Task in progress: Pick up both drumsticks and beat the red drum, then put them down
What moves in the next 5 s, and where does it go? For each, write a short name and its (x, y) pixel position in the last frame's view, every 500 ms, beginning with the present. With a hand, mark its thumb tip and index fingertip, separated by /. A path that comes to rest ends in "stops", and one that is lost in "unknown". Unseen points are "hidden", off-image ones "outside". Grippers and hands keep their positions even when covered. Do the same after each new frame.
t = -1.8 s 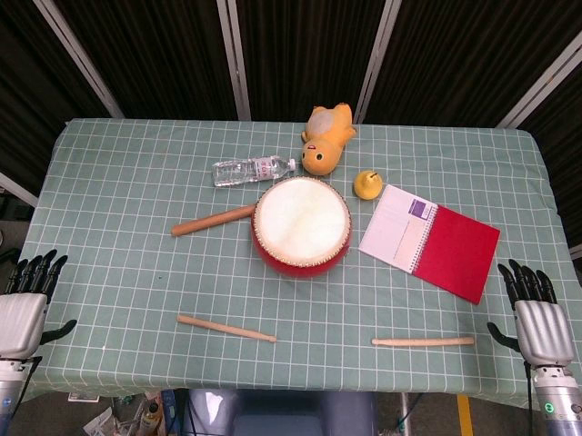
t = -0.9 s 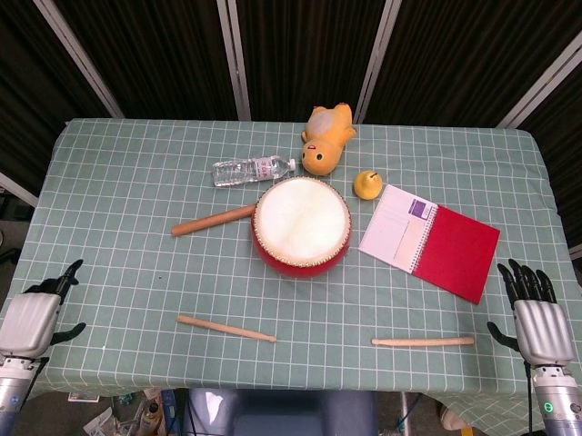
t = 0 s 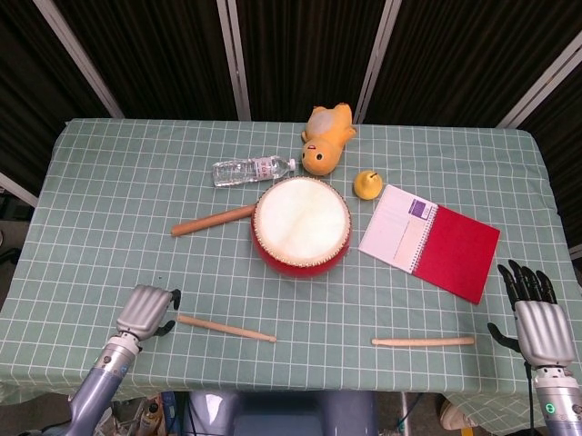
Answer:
light wooden drumstick: (226, 329) (226, 329) (226, 328) (192, 291) (161, 279) (158, 277) (159, 279) (160, 279) (160, 278) (160, 278) (164, 270)
light wooden drumstick: (423, 342) (423, 342) (423, 342) (423, 342) (423, 342) (423, 342) (423, 342) (423, 342) (423, 341) (419, 337) (419, 314)
left robot hand: (174, 322)/(176, 308) (195, 329)/(198, 315) (196, 327)/(198, 317) (162, 296)/(160, 286) (128, 288)/(125, 278) (126, 287)/(124, 277) (128, 288)/(125, 278) (128, 288)/(125, 278) (128, 288)/(125, 278) (128, 288)/(125, 278) (131, 278)/(128, 268)
right robot hand: (488, 324)/(499, 265) (487, 324)/(497, 265) (487, 324)/(498, 265) (479, 324)/(488, 265) (446, 338)/(442, 312) (428, 342)/(427, 322) (441, 346)/(441, 327) (449, 348)/(449, 331) (449, 347)/(448, 333) (447, 344)/(447, 333) (450, 326)/(453, 316)

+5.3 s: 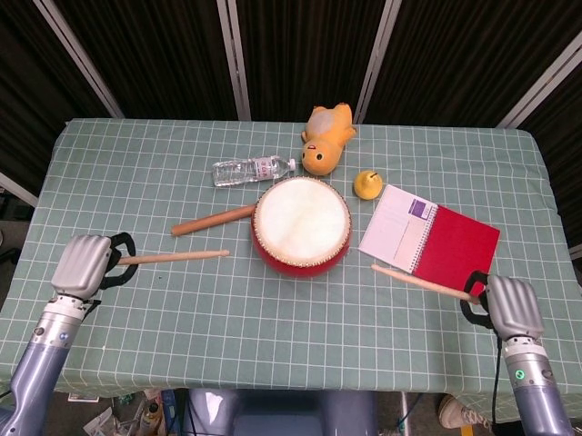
light wooden drumstick: (168, 257) (199, 221) (238, 196) (266, 188) (277, 198) (253, 187) (235, 137) (217, 135) (222, 150) (260, 167) (274, 200)
light wooden drumstick: (429, 285) (425, 255) (414, 249) (417, 236) (427, 235) (418, 233) (383, 224) (360, 224) (370, 225) (379, 224) (399, 229)
left robot hand: (135, 265)/(133, 254) (167, 226)/(165, 215) (206, 200)/(205, 189) (235, 191)/(235, 181) (247, 199)/(248, 189) (221, 188)/(222, 178) (200, 143)/(197, 132) (182, 143)/(179, 131) (189, 155)/(187, 145) (227, 171)/(226, 161) (242, 200)/(244, 190)
right robot hand: (463, 302)/(467, 292) (459, 274)/(463, 263) (447, 267)/(452, 257) (451, 254)/(455, 243) (459, 254)/(464, 243) (451, 251)/(455, 241) (419, 238)/(422, 228) (394, 234)/(396, 223) (404, 233)/(405, 222) (415, 235)/(417, 224) (434, 240)/(436, 229)

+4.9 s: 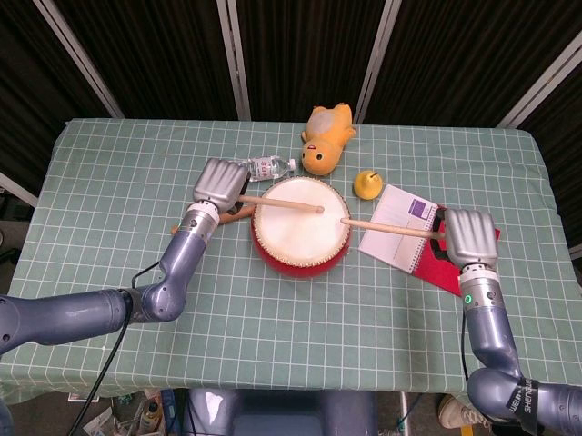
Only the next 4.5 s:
light wooden drumstick: (273, 203) (278, 188) (265, 148) (247, 132) (247, 151) (248, 206) (242, 279) (230, 286) (227, 273) (227, 276)
light wooden drumstick: (398, 230) (404, 226) (387, 218) (377, 231) (388, 238) (408, 256) (422, 297) (420, 312) (419, 317) (419, 317)
left robot hand: (241, 203)/(244, 193) (245, 189)/(246, 179) (229, 153)/(227, 142) (210, 139)/(207, 127) (210, 156)/(207, 145) (212, 209)/(210, 198) (209, 281)/(208, 272) (200, 289)/(201, 280) (185, 304)/(194, 263) (148, 296)/(151, 245)
right robot hand: (433, 241)/(436, 230) (437, 237)/(440, 227) (421, 230)/(423, 220) (410, 240)/(411, 228) (423, 246)/(423, 235) (443, 267)/(445, 257) (455, 306)/(457, 296) (453, 320)/(455, 310) (456, 325)/(449, 295) (465, 309)/(467, 265)

